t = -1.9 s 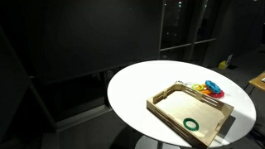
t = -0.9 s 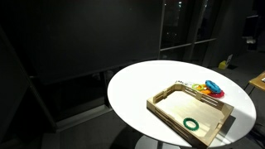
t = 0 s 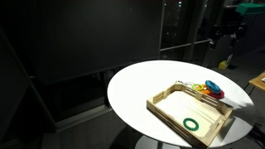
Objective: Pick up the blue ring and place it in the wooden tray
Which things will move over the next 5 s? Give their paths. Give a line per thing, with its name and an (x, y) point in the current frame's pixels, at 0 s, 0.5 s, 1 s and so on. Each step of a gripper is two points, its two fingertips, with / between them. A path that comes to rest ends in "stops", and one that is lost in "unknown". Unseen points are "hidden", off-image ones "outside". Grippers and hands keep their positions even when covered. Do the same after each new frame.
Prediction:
gripper: (231, 48)/(213, 50) (228, 50)/(211, 51) (229, 57)/(211, 59) (222, 68)/(206, 68) (221, 77)/(205, 77) (220, 81)/(204, 82) (219, 84)/(203, 85) (218, 85)/(204, 86) (218, 86)/(205, 87) (216, 87)/(207, 88) (213, 87)/(208, 87)

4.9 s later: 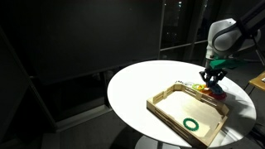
blue ring: (215, 87) (213, 84) (209, 81) (203, 80) (197, 85) (192, 90) (188, 95) (187, 98) (188, 100) (188, 103) (187, 104)
gripper: (213, 87)/(208, 87) (212, 84)/(206, 84) (208, 79)/(203, 79) (202, 79)/(196, 79) (195, 83)/(189, 83) (191, 89)/(185, 88) (185, 95)/(179, 94) (185, 98)/(179, 98) (188, 99)/(182, 99) (192, 97)/(179, 98) (197, 93)/(180, 93)

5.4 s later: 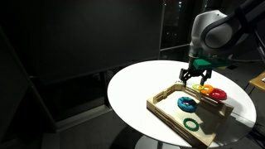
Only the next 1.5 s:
gripper: (201, 85)/(185, 87) (216, 74)/(200, 78) (238, 61)/(221, 66) (253, 47)/(235, 51)

